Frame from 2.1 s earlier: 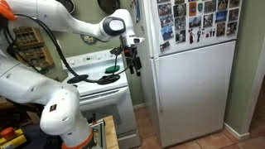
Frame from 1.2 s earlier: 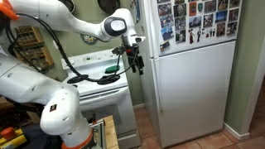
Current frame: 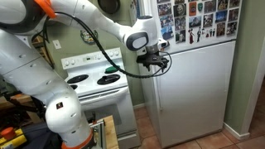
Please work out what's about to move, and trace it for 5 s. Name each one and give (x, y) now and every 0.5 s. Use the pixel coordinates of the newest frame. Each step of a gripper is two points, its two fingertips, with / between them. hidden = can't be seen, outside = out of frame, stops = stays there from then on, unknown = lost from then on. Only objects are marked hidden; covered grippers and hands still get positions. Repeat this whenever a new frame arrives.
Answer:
gripper: (163, 72)/(150, 71) (162, 71)/(149, 70) (159, 67)/(147, 68) (160, 66)/(148, 68) (161, 64)/(150, 67) (162, 63)/(151, 66) (160, 64)/(153, 66) (159, 65)/(155, 66) (160, 65)/(155, 66) (166, 67)/(161, 68) (172, 67)/(162, 69)

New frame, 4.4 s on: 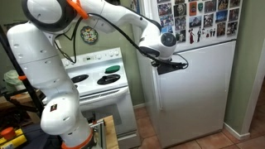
white lower refrigerator door: (194, 94) (194, 94) (194, 94) (194, 94) (194, 94) (194, 94) (194, 94) (194, 94) (195, 95) (197, 97) (198, 99)
gripper: (162, 66)/(158, 67) (172, 67)/(164, 69) (166, 65)/(154, 68) (161, 66)/(150, 68) (163, 64)/(152, 67) (161, 65)/(153, 67) (158, 66)/(154, 67) (159, 66)/(155, 67) (163, 68)/(159, 69) (175, 69)/(165, 71) (184, 69)/(170, 73)

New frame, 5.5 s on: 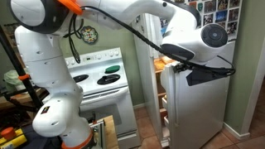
white lower refrigerator door: (198, 99) (198, 99) (198, 99) (198, 99) (198, 99) (199, 100) (202, 101) (206, 103) (209, 104) (212, 105) (214, 106)
brown sauce bottle with white label: hidden hidden hidden hidden hidden hidden hidden hidden (188, 107) (192, 108) (194, 109)
gripper: (194, 68)/(178, 72) (188, 54)/(173, 59) (176, 47)/(161, 52) (176, 54)/(162, 58) (178, 60)/(164, 63) (183, 61)/(169, 65) (191, 61)/(176, 66) (207, 59)/(189, 66) (203, 54)/(186, 59) (187, 52)/(172, 55) (186, 56)/(171, 58)

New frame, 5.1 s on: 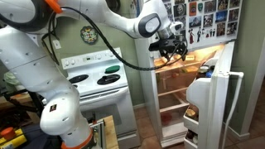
brown sauce bottle with white label: (194, 109) (193, 108) (192, 108) (191, 108) (191, 107) (190, 107) (190, 107) (190, 107) (190, 107) (190, 107) (190, 103)
gripper: (184, 60)/(170, 61) (173, 78)/(163, 75) (172, 87)/(164, 83) (171, 88)/(164, 83) (170, 92)/(166, 87) (175, 97)/(172, 92) (181, 100)/(178, 95) (188, 103)/(184, 97) (192, 104)/(188, 99) (194, 103)/(191, 100) (195, 100)/(193, 96)

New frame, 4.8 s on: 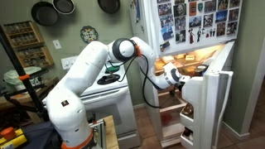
brown sauce bottle with white label: (190, 106) (189, 99) (189, 95) (188, 95) (182, 93) (172, 90) (169, 90) (168, 89) (159, 88) (149, 89) (148, 85)
gripper: (194, 103)/(192, 99) (195, 95)/(193, 92) (193, 92)/(192, 88) (195, 92)/(193, 88) (185, 87)/(182, 83) (174, 85)/(169, 83) (171, 85)/(166, 83) (171, 85)/(166, 83) (162, 83)/(157, 81) (150, 87)/(144, 87) (150, 82)/(144, 83)

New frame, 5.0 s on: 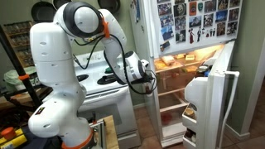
brown sauce bottle with white label: (148, 85) (149, 83) (147, 80) (143, 77) (137, 70) (128, 69) (117, 70) (114, 72) stops
gripper: (150, 82)/(144, 83) (150, 78)/(144, 80) (150, 78)/(144, 80) (145, 75)/(139, 77) (139, 68)/(133, 70) (130, 64)/(124, 66) (121, 63)/(115, 65) (119, 63)/(114, 65) (116, 64)/(111, 67) (114, 67)/(109, 69) (115, 69)/(110, 71)

